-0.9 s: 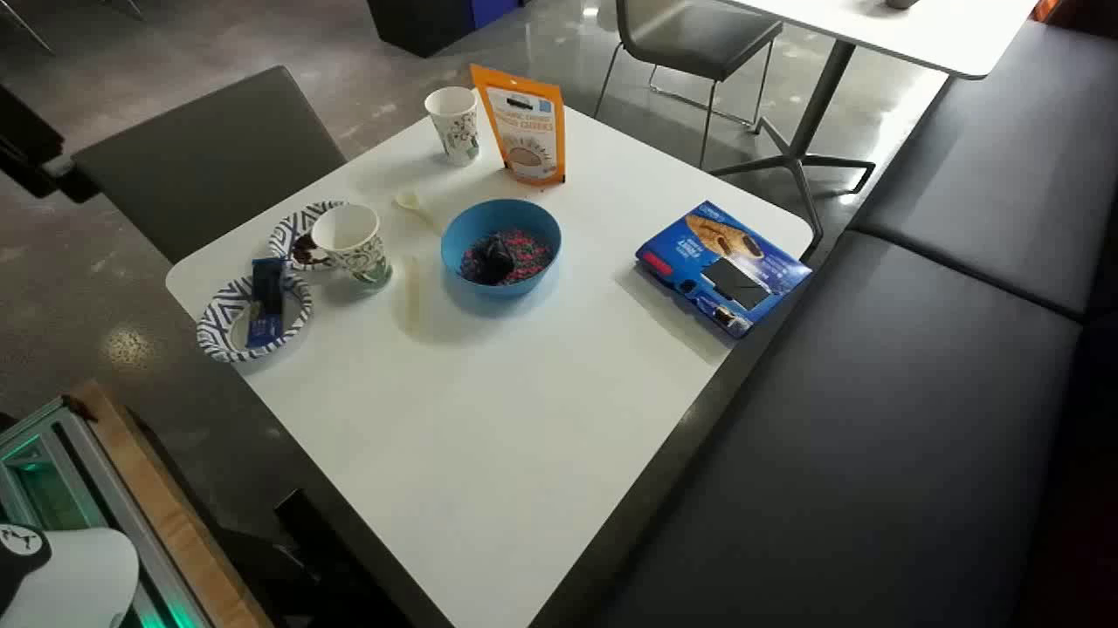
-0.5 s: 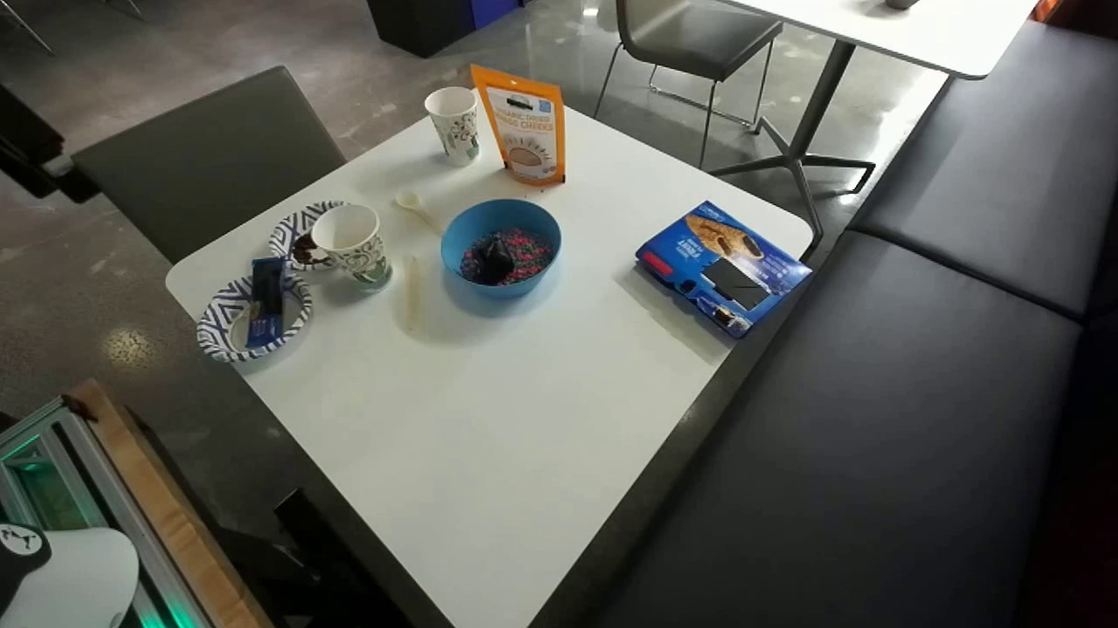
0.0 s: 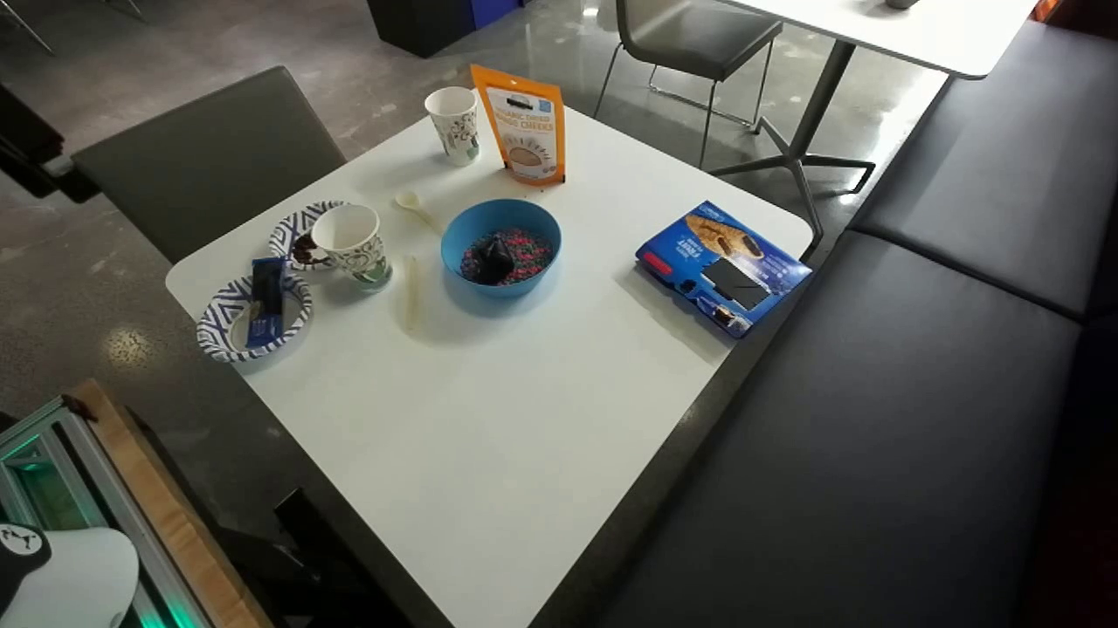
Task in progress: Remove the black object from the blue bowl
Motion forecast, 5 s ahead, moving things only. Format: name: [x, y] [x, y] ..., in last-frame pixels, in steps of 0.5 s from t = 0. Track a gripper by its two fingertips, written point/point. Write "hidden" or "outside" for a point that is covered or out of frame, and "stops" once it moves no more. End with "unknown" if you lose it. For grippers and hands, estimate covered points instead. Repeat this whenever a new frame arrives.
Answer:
gripper: [94, 196]/[56, 193] [101, 194]/[64, 192] [245, 177]/[190, 172] [381, 200]/[320, 188] [442, 237]/[388, 213] [458, 235]/[407, 207] [467, 231]/[416, 204] [491, 235]/[441, 212] [518, 250]/[468, 230] [517, 260]/[471, 245] [512, 265]/[487, 256]

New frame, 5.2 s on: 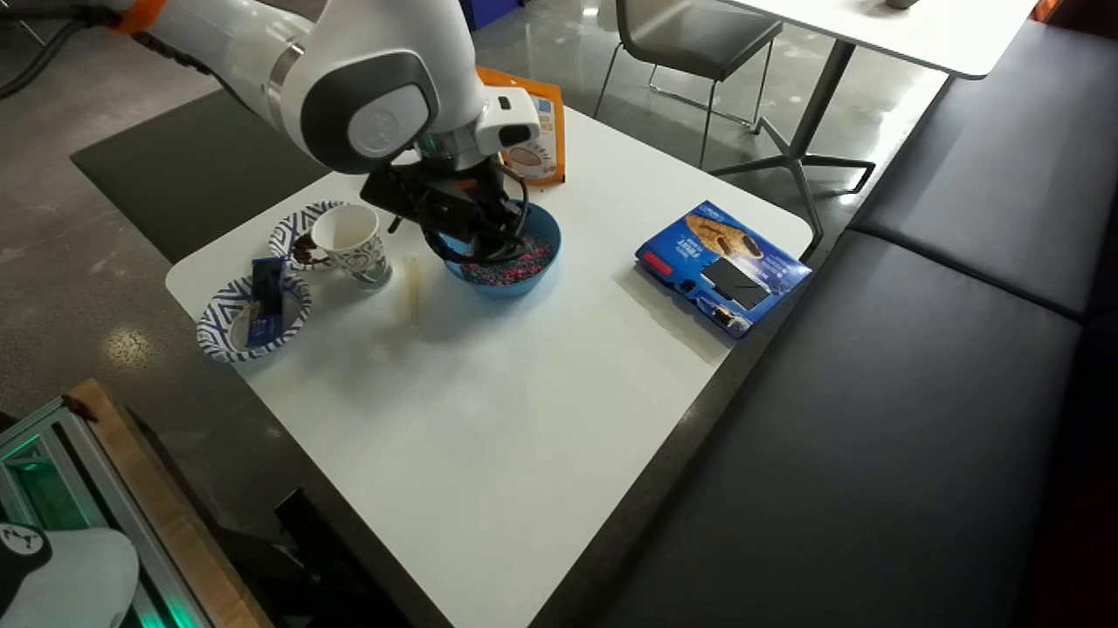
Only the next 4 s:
black lumpy object: [494, 242] [505, 196] [566, 122] [578, 115] [580, 113] [592, 108] hidden hidden [587, 195]
gripper: [510, 252]/[488, 244] [521, 209]/[499, 198] [591, 126]/[568, 117] [601, 118]/[579, 108] [601, 117]/[579, 107] [611, 112]/[588, 105] [617, 152]/[594, 149] [606, 175]/[584, 175] [608, 184]/[572, 186]

